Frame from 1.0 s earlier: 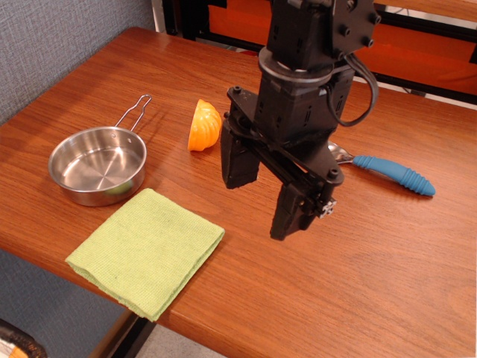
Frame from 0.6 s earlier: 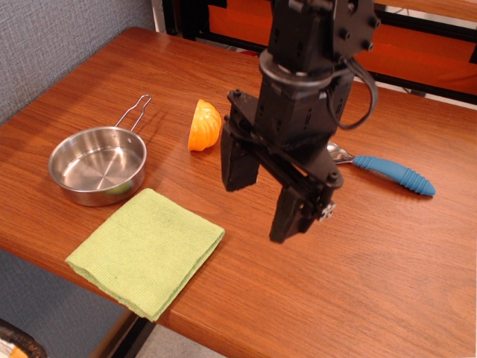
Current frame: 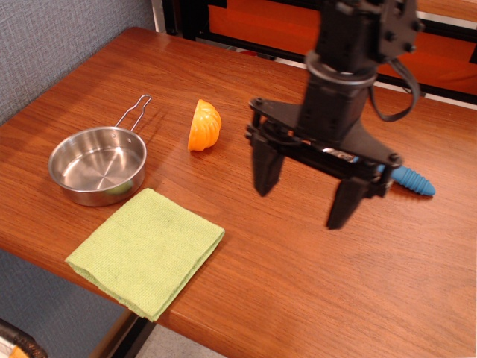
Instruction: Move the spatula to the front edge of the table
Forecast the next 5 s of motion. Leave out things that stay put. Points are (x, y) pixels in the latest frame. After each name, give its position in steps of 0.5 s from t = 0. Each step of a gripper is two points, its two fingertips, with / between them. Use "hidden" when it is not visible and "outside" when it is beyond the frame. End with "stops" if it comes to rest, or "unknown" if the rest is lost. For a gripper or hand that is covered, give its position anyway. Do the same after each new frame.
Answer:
spoon with blue handle: (374, 166) (374, 166) (374, 166) (374, 166) (374, 166) (372, 162) (364, 151) (345, 150) (330, 183) (345, 233) (359, 279)
black robot gripper: (263, 195)/(333, 227) (326, 184)/(388, 181) (370, 171)/(414, 148) (377, 181)/(412, 156) (379, 189)/(410, 165) (378, 181)/(396, 166) (368, 169)/(388, 155) (342, 167)/(367, 159) (315, 201)/(350, 204) (323, 250)/(358, 265) (335, 297)/(371, 313)

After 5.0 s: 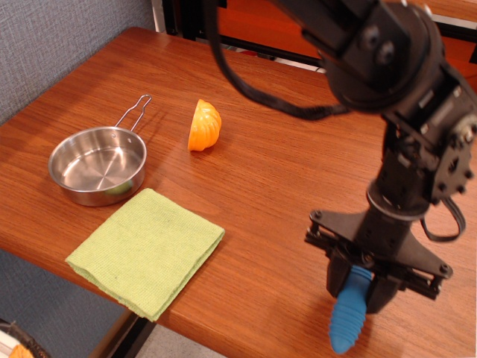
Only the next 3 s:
spoon with blue handle: (359, 279) (366, 291) (368, 297) stops
black robot gripper: (335, 297)/(371, 313) (342, 306)/(379, 321) (340, 283)/(404, 312) (337, 247)/(403, 281) (256, 225)/(321, 254) (171, 198)/(235, 219) (138, 180)/(200, 198)

